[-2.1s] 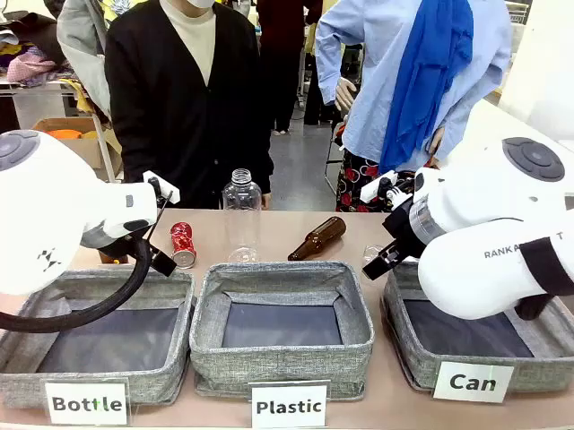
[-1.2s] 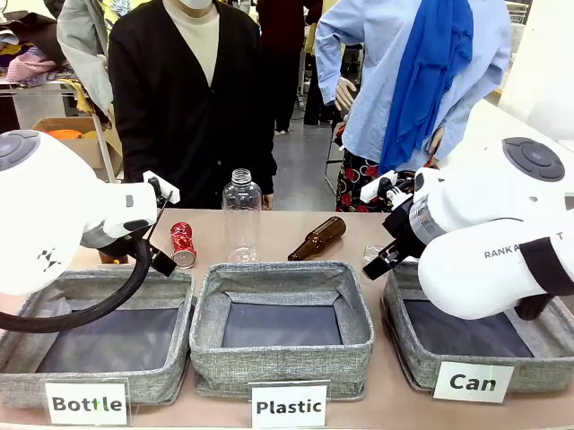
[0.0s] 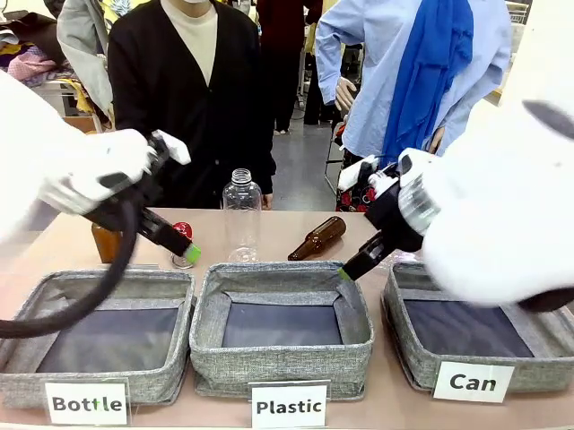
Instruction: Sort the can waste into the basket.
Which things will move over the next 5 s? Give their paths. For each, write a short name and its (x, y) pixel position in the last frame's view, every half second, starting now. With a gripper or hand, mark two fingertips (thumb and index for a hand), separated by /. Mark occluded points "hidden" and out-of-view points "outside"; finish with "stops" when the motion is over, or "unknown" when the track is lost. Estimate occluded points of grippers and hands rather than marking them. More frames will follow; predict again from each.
brown glass bottle: (108, 229) (108, 229) (108, 229) (108, 229) (108, 229) (108, 229) (108, 228) (104, 229) (85, 270) (65, 311) (62, 335)
hand on the left: outside outside outside (179, 206)/(172, 211) (149, 200)/(131, 213) (112, 200)/(80, 222) (126, 233)/(99, 250) (125, 234)/(102, 257) (111, 269)/(75, 289) (98, 303)/(48, 322) (91, 318)/(41, 338)
robot's left gripper: (195, 258)/(168, 237) (87, 222)/(90, 208) outside outside outside outside outside outside outside outside outside
robot's right gripper: (372, 249)/(344, 273) (480, 219)/(457, 208) outside outside outside outside (551, 216)/(513, 195) (543, 212)/(496, 201) (536, 213)/(490, 204) (506, 204)/(465, 201) (479, 208)/(442, 208)

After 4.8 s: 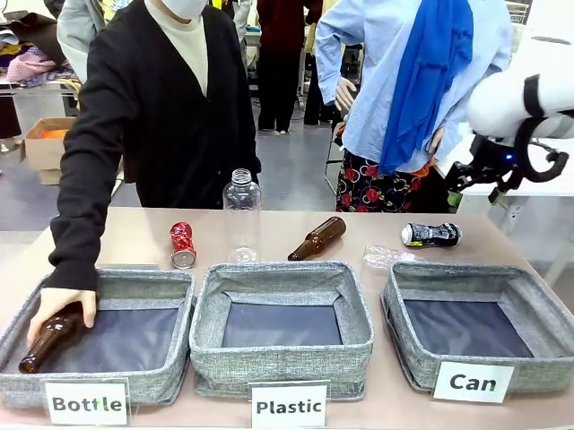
brown glass bottle: (54, 336) (75, 333) (86, 333) stops
brown glass bottle: (318, 238) (318, 238) (318, 238) (318, 238) (318, 238) (318, 238) (318, 238) (314, 230) (307, 215) (300, 201) (251, 163)
crushed black can: (431, 235) (431, 235) (431, 235) (431, 235) (431, 235) (431, 235) (431, 235) (432, 234) (432, 234) (432, 233) (470, 207)
hand on the left: (90, 324)/(32, 342) (92, 310)/(53, 331) (153, 220)/(141, 236) (200, 170)/(201, 180) (211, 178)/(213, 188) (213, 186)/(215, 196) (212, 188)/(213, 198) (212, 188)/(212, 198) (213, 187)/(213, 197) (213, 186)/(213, 196) (238, 161)/(235, 175)
hand on the right: outside outside outside outside (261, 204)/(265, 209) (260, 205)/(263, 209) (281, 203)/(287, 207) (291, 201)/(301, 206) (290, 200)/(305, 208) (289, 199)/(309, 211) (243, 154)/(252, 176)
robot's right gripper: (489, 204)/(451, 203) (473, 213)/(437, 213) (452, 219)/(431, 224) (444, 201)/(437, 218) (442, 213)/(442, 230) (439, 213)/(439, 231) (426, 231)/(431, 250) (425, 240)/(427, 249) (426, 243)/(426, 245) (426, 237)/(429, 246) (461, 213)/(464, 221)

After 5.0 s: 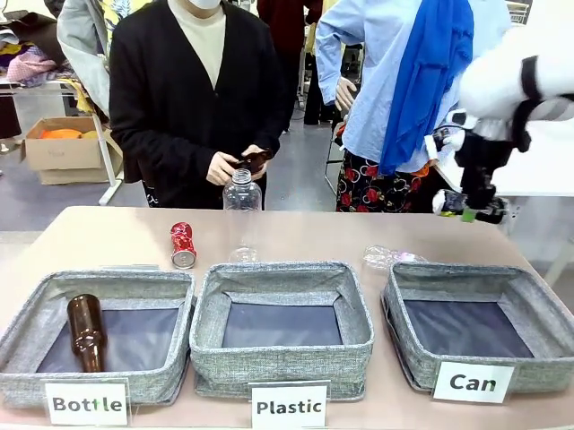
brown glass bottle: (251, 163) (220, 162) (146, 201) (131, 300) (142, 331) (151, 331) (159, 331) stops
crushed black can: (470, 207) (513, 261) (513, 275) (481, 327) stops
hand on the left: (238, 161)/(235, 175) (216, 152)/(220, 178) (155, 188)/(139, 214) (144, 269)/(112, 293) (151, 291)/(128, 310) (182, 231)/(170, 242) (207, 183)/(203, 188) (209, 183)/(205, 188) (211, 184)/(208, 188) (221, 185)/(215, 192) (230, 203)/(238, 209)
hand on the right: (243, 154)/(252, 176) (231, 153)/(226, 176) (266, 203)/(272, 208) (262, 202)/(266, 207) (259, 200)/(263, 206) outside outside (261, 204)/(265, 209) (262, 205)/(265, 210) (265, 207)/(270, 211) (269, 207)/(274, 211)
robot's right gripper: (461, 213)/(464, 221) (498, 263)/(505, 275) (496, 271)/(513, 294) (492, 270)/(511, 295) (489, 269)/(510, 296) (472, 262)/(482, 280) (456, 225)/(467, 205) (455, 209)/(468, 176) stops

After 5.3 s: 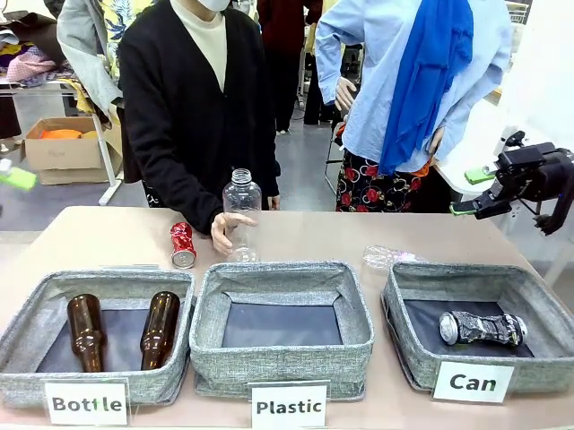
large clear plastic bottle: (242, 218) (250, 201) (282, 254) (284, 296) (286, 310) stops
hand on the left: (233, 219)/(256, 223) (239, 203)/(264, 211) (274, 250)/(256, 267) (279, 276)/(264, 292) (257, 239)/(249, 248) (223, 167)/(221, 172) (219, 160)/(218, 165) (216, 159)/(219, 165) outside outside outside
hand on the right: (271, 207)/(276, 211) (273, 207)/(277, 211) (271, 206)/(276, 210) (267, 204)/(271, 208) (261, 204)/(265, 208) (259, 207)/(263, 211) (262, 207)/(267, 210) (261, 207)/(268, 210) (308, 226)/(319, 225) (354, 244)/(370, 241) (375, 247)/(395, 246)
robot's left gripper: (36, 184)/(6, 209) (101, 199)/(56, 205) (106, 193)/(69, 205) outside outside (75, 183)/(39, 198) (146, 201)/(111, 202) (165, 204)/(132, 207) (169, 206)/(136, 210) (192, 220)/(161, 222) (191, 240)/(159, 240)

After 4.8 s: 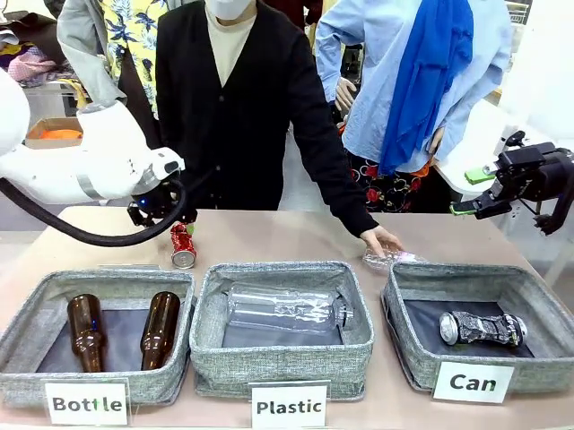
small plastic bottle with pink label: (396, 260) (381, 247) (345, 230) (303, 279) (283, 310) (251, 330) (245, 334) stops
crushed red can: (183, 245) (178, 246) (169, 247) (160, 239) (116, 213) (69, 248) (72, 251) (155, 229) (333, 207) (429, 235) (472, 248)
hand on the right: (382, 255)/(401, 251) (365, 235)/(387, 238) (334, 204)/(350, 217) (326, 224)/(293, 238) (313, 211)/(312, 226) (294, 204)/(299, 212) (259, 207)/(263, 211) (260, 207)/(265, 211) (258, 207)/(262, 211) (260, 207)/(265, 211) (265, 207)/(271, 211)
robot's left gripper: (191, 233)/(158, 234) (187, 245)/(172, 245) (178, 248)/(174, 248) (175, 247)/(171, 246) (137, 217)/(135, 217) (101, 255)/(100, 254) (101, 262)/(100, 261) (192, 231)/(191, 229) (364, 215)/(363, 213) (485, 240)/(484, 238) (503, 265)/(502, 263)
robot's right gripper: (453, 210)/(467, 178) (453, 210)/(467, 178) (453, 210)/(467, 178) (453, 210)/(467, 178) (453, 210)/(467, 177) (454, 210)/(467, 177) (454, 210)/(467, 177) (467, 215)/(478, 180) outside outside outside

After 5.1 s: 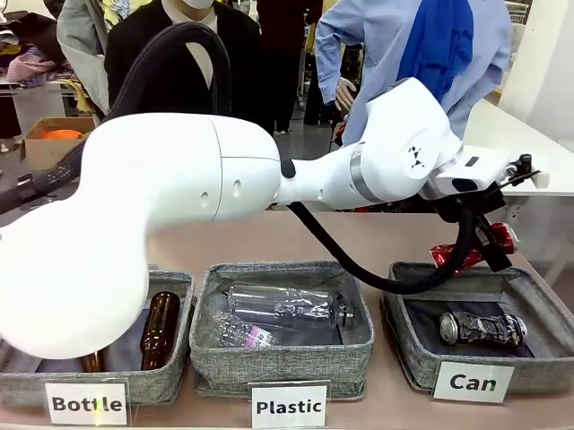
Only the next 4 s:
crushed red can: (474, 248) (474, 252) (502, 283) (485, 305) (481, 303) stops
robot's left gripper: (505, 266)/(504, 263) (505, 271)/(496, 249) (506, 268)/(495, 243) (482, 263)/(472, 237) (369, 243)/(352, 233) (205, 202)/(192, 229) (53, 193)/(62, 235) (48, 202)/(57, 242) (48, 199)/(57, 240)
robot's right gripper: outside outside outside outside (516, 221)/(524, 191) (417, 221)/(425, 189) (416, 229)/(424, 195) (412, 236)/(419, 201) (411, 234)/(419, 200)

